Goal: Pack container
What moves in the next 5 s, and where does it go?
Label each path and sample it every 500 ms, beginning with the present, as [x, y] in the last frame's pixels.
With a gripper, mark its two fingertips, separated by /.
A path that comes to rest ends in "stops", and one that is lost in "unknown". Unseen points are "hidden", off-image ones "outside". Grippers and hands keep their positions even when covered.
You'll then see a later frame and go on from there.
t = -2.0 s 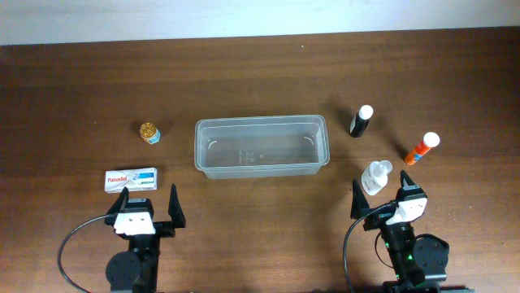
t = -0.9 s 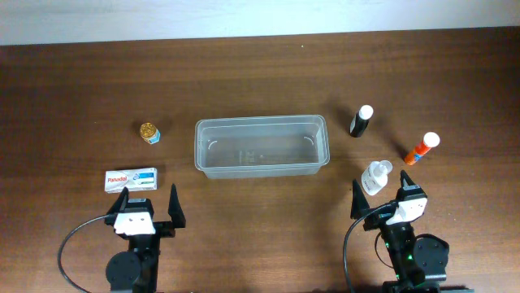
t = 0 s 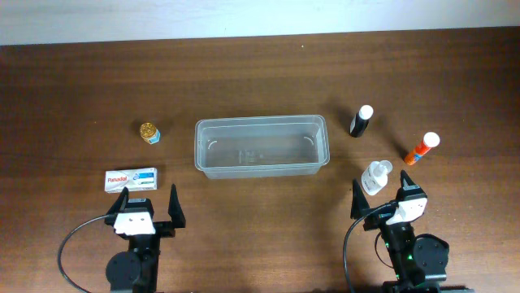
robot's right gripper: [356, 181]/[396, 174] [356, 180]/[396, 174] [357, 179]/[398, 173] [377, 162]/[425, 157] [376, 141]/[423, 141] [362, 162]/[404, 163] [354, 177]/[394, 178] [357, 176]/[396, 176] [363, 178]/[389, 179] [370, 175]/[380, 176] [369, 174]/[378, 174]

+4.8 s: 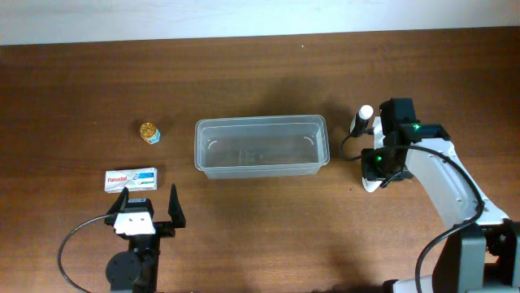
small white bottle: [375, 174] [377, 165] [378, 156] [335, 131] [315, 134] [312, 135] stops
robot's right gripper: [369, 174]/[379, 174] [368, 176]/[377, 177] [373, 158]/[383, 159] [323, 128]/[333, 126] [307, 133]/[316, 132] [306, 132]/[315, 132] [303, 132]/[312, 132] [305, 132]/[313, 132] [304, 134]/[313, 134] stops

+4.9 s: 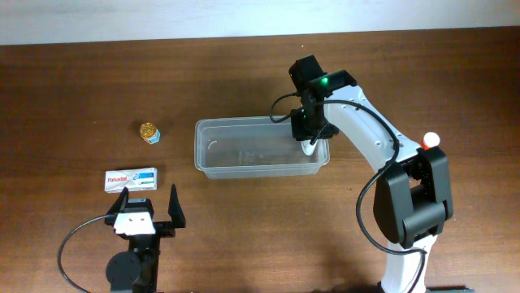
robot's right gripper: [301, 136]/[315, 135] [301, 137]/[315, 136] [299, 125]/[316, 124] [308, 95]/[330, 94] [354, 93]/[379, 96] [354, 105]/[378, 109] [348, 115]/[370, 119] [354, 113]/[376, 119] [357, 116]/[373, 120] [356, 119]/[366, 121] [359, 121]/[365, 122]

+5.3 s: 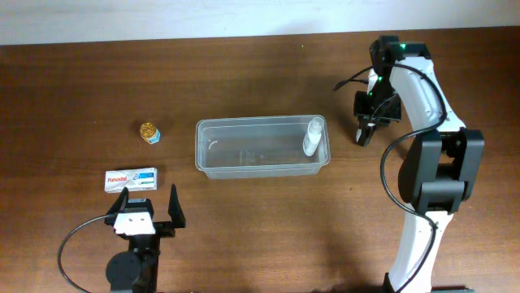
dark bottle with white cap: [366, 129] [352, 100] [320, 96] [287, 111] [286, 130] [289, 140] [293, 135] stops
robot's right gripper: [362, 126]/[368, 127] [347, 92]/[354, 93] [313, 95]/[320, 95] [280, 111]/[287, 109] [280, 130]/[287, 128] [284, 139]/[290, 138] [288, 134]/[295, 133] [289, 136]/[295, 135] [287, 137]/[297, 136] [287, 137]/[298, 135] [282, 128]/[299, 126]

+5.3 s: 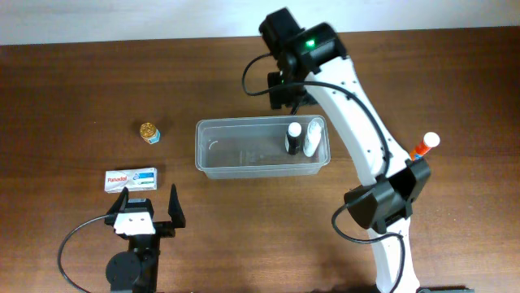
orange tube with white cap: [422, 149] [422, 149] [422, 149] [422, 149] [422, 149] [422, 149] [422, 149] [423, 148] [421, 143] [397, 119] [349, 116]
robot's right gripper: [280, 102]/[303, 99] [331, 81]/[357, 82] [403, 121]/[433, 129] [420, 122]/[453, 133] [410, 127]/[444, 139] [403, 142]/[430, 151] [413, 144]/[431, 149] [420, 146]/[425, 148] [418, 143]/[422, 145] [394, 113]/[399, 113] [346, 114]/[352, 114]

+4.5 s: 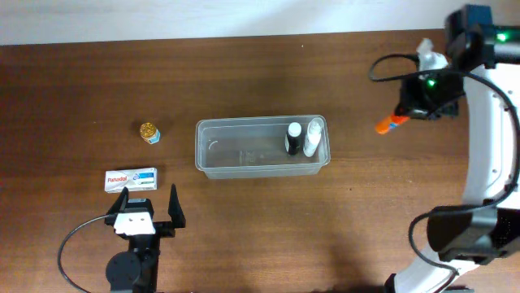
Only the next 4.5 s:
orange tube with white cap: [397, 119] [349, 116] [320, 128] [314, 135] [310, 144] [310, 154] [310, 155] [311, 157] stops
robot's right gripper: [394, 113]/[399, 113] [346, 114]/[352, 114] [318, 127]/[324, 126] [309, 138]/[315, 137] [308, 144]/[314, 142] [308, 152]/[313, 151] [308, 153]/[313, 151] [304, 157]/[319, 153] [301, 158]/[322, 152] [306, 136]/[333, 131]

